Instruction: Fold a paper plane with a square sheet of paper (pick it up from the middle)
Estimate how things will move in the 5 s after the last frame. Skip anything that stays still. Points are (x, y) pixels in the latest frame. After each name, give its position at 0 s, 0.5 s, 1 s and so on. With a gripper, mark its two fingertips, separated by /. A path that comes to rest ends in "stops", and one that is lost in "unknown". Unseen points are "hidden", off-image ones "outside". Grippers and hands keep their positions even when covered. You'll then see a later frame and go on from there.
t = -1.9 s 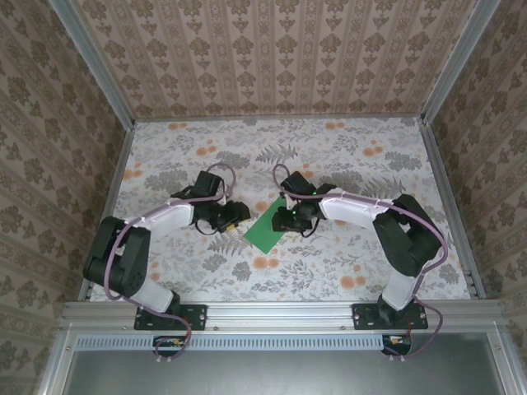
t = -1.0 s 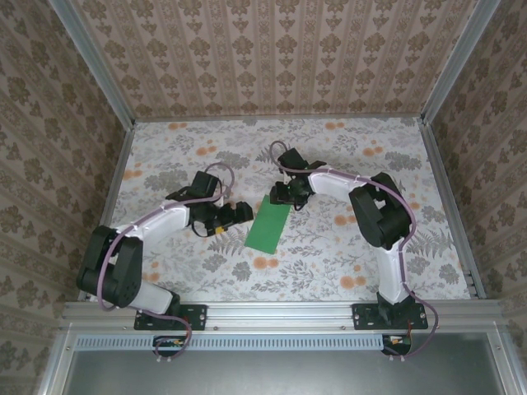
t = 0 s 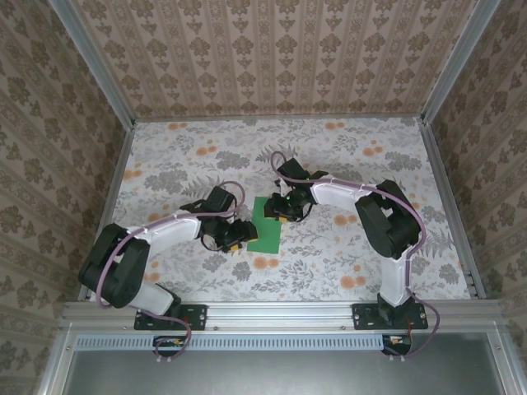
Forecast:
robot's left gripper: (241, 246)/(255, 239) (243, 248)/(255, 242) (245, 248)/(257, 242) (246, 248)/(257, 243) (248, 248)/(260, 242) (252, 232)/(263, 227) (253, 237)/(262, 233) (253, 239)/(259, 236) (256, 241)/(261, 238) (263, 235)/(271, 231) (263, 236)/(271, 232)
robot's right gripper: (267, 216)/(276, 219) (271, 219)/(280, 222) (272, 219)/(280, 222) (273, 220)/(280, 222) (273, 220)/(280, 222) (273, 220)/(280, 222) (272, 219)/(279, 221) (271, 232)/(275, 233) (273, 233)/(276, 233) (272, 232)/(276, 233) (278, 220)/(286, 224)

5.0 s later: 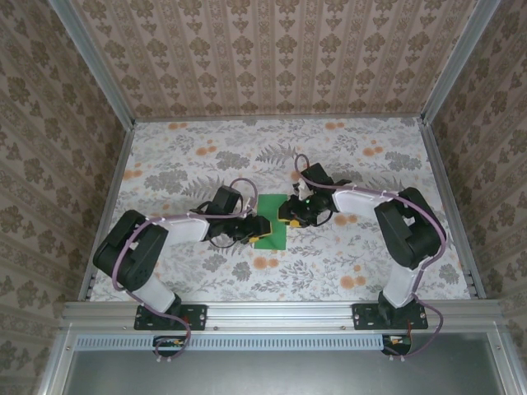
robot's left gripper: (263, 236)/(271, 232) (264, 235)/(271, 231) (270, 227)/(277, 223) (272, 227)/(279, 222) (272, 227)/(278, 223) (270, 227)/(276, 223) (271, 226)/(275, 223) (271, 226)/(275, 223) (273, 221)/(277, 218) stops

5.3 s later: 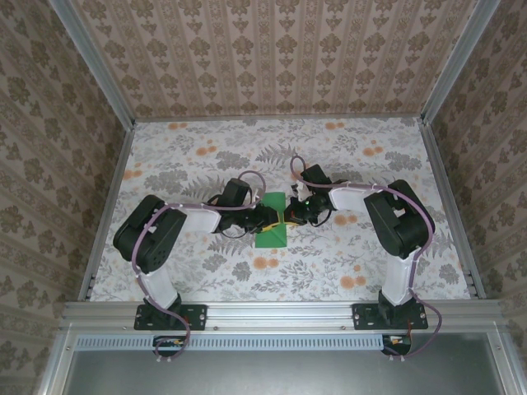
robot's right gripper: (284, 222)/(284, 222) (284, 222)/(285, 222) (284, 222)/(285, 222) (284, 222)/(285, 223) (284, 223)/(285, 223) (283, 222)/(287, 223) (286, 231)/(286, 231) (279, 242)/(279, 242) (278, 239)/(279, 240) (280, 241)/(281, 241) (279, 236)/(279, 236)

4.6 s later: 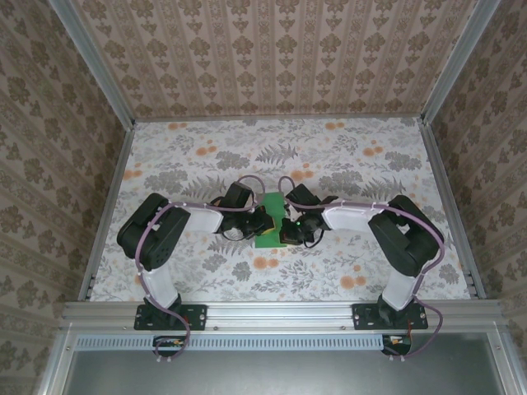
robot's left gripper: (272, 228)/(272, 228) (272, 228)/(272, 228) (272, 229)/(272, 229) (272, 228)/(272, 228) (272, 228)/(272, 228) (272, 229)/(274, 227) (275, 234)/(275, 234) (270, 231)/(270, 231) (250, 217)/(250, 217) (263, 224)/(264, 224) (263, 226)/(263, 225)
robot's right gripper: (282, 243)/(282, 243) (276, 233)/(276, 233) (279, 239)/(280, 239) (290, 247)/(291, 247) (282, 239)/(282, 239) stops

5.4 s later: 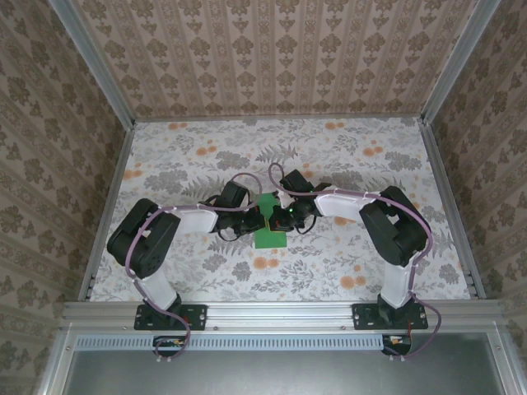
green paper sheet: (270, 221) (270, 221) (270, 221) (270, 221) (270, 221) (270, 221) (270, 221) (270, 219) (270, 217) (268, 214) (257, 199)
robot's left gripper: (263, 226)/(263, 226) (263, 226)/(263, 226) (264, 226)/(264, 226) (253, 209)/(266, 202) (237, 223)/(259, 211) (242, 224)/(263, 213) (247, 224)/(268, 213) (252, 223)/(271, 212) (262, 224)/(273, 217) (269, 219)/(272, 218) (268, 213)/(268, 213)
robot's right gripper: (270, 230)/(271, 230) (272, 235)/(272, 235) (290, 245)/(290, 245) (277, 215)/(285, 217) (274, 217)/(282, 219) (279, 213)/(286, 216) (275, 217)/(280, 218) (279, 216)/(279, 216) (281, 214)/(281, 214) (284, 203)/(292, 207) (307, 190)/(325, 198)

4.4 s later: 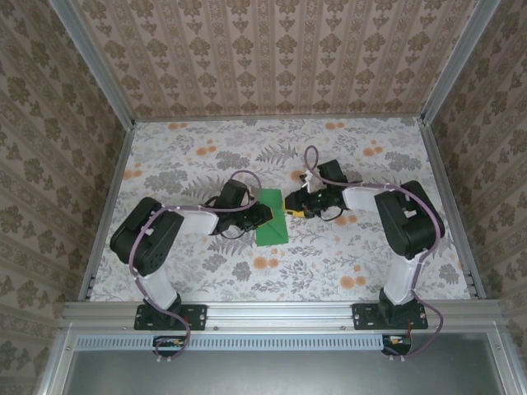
green paper sheet: (270, 217) (259, 202) (239, 191) (216, 191) (232, 199) (245, 205) (259, 207) (268, 210) (268, 212) (268, 215) (276, 219)
robot's left gripper: (268, 220)/(272, 217) (270, 216)/(271, 216) (238, 191)/(239, 191) (221, 191)/(221, 191) (247, 202)/(249, 204) (260, 213)/(266, 217) (272, 214)/(286, 220) (261, 182)/(287, 184) (201, 205)/(225, 193) (197, 213)/(219, 199) (206, 212)/(229, 199)
robot's right gripper: (282, 208)/(288, 212) (301, 190)/(318, 198) (317, 183)/(338, 194) (319, 186)/(341, 198) (330, 190)/(353, 202) (339, 193)/(360, 206) (335, 192)/(356, 206) (319, 190)/(338, 200) (254, 208)/(263, 209) (243, 229)/(252, 229) (257, 241)/(267, 239)

